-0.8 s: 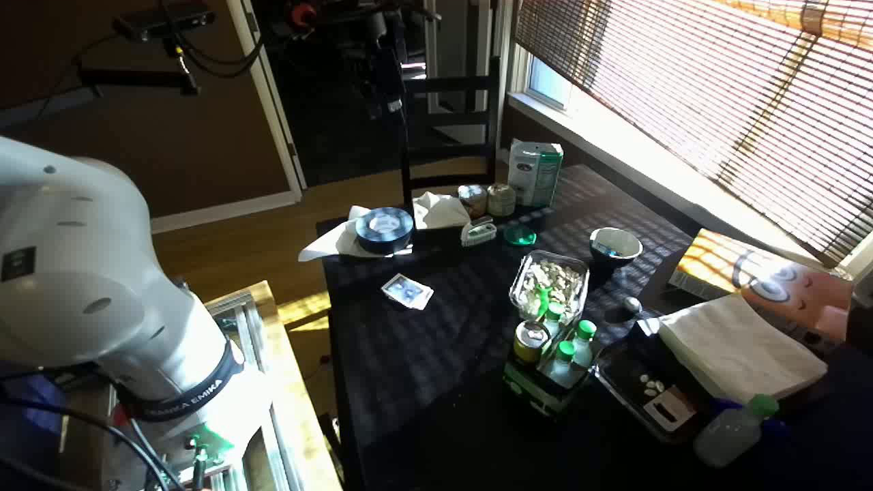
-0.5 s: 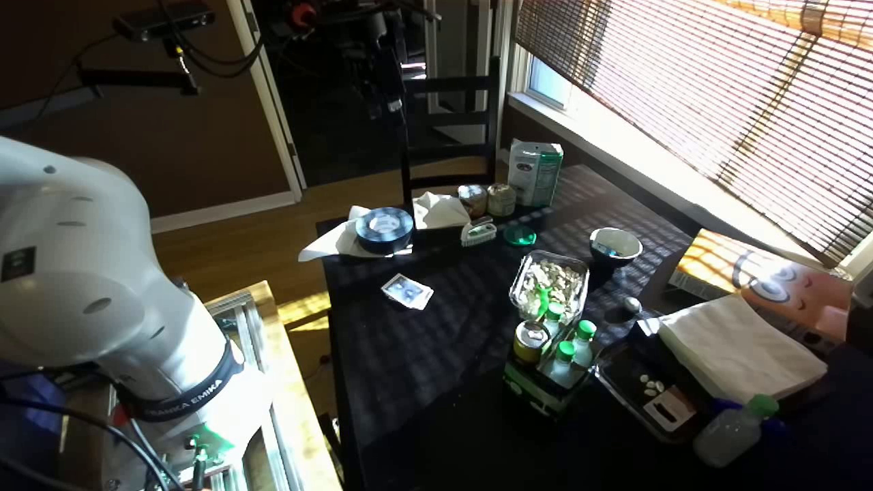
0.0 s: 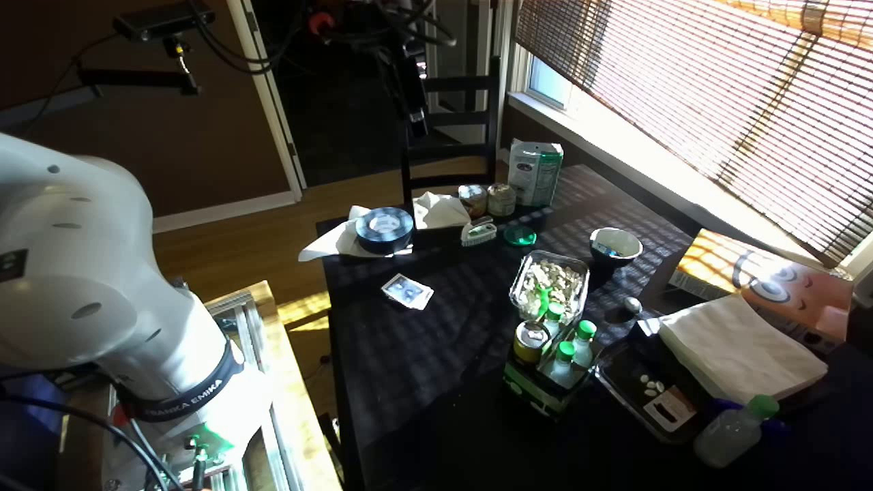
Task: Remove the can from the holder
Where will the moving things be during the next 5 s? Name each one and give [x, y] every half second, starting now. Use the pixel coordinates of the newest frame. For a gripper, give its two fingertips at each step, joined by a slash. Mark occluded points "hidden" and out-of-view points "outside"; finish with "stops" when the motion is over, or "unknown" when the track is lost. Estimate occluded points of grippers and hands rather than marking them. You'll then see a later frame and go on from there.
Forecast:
gripper: [422, 135]/[408, 120] [473, 228]/[475, 192] [476, 260]/[486, 221] [483, 290]/[498, 249] [509, 346]/[531, 302] [521, 351]/[542, 310] [525, 362]/[544, 319] [517, 342]/[529, 298] [521, 359]/[532, 315] [532, 361]/[543, 319] [534, 361]/[545, 324]

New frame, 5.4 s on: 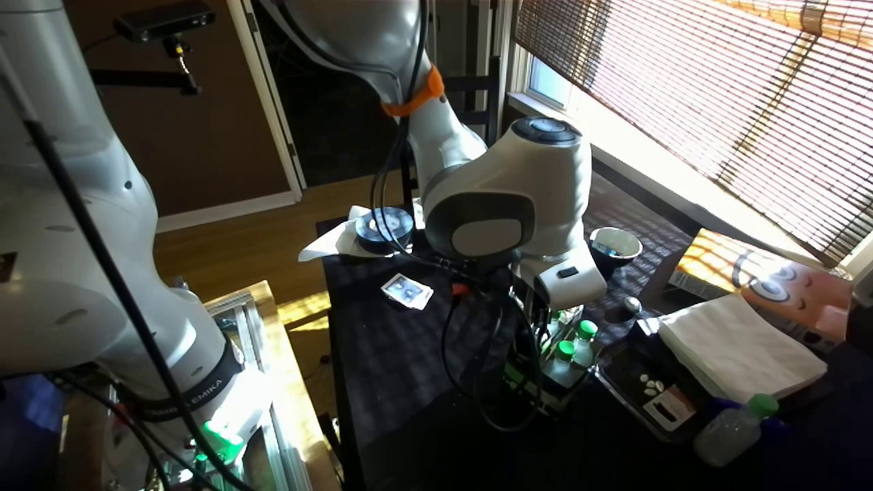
yellow and blue drink can: [528, 360] [529, 360] [529, 352] [529, 344] [527, 333] [508, 306] [490, 279] [476, 268] [475, 284] stops
gripper: [532, 355]/[544, 323] [520, 356]/[540, 321] [521, 352]/[537, 327] [520, 348]/[535, 324] [519, 317]/[532, 291] [519, 275]/[530, 250] [489, 243]/[496, 221] [473, 251]/[477, 230] [474, 276]/[474, 254] [479, 278]/[476, 257] [483, 279]/[478, 258]

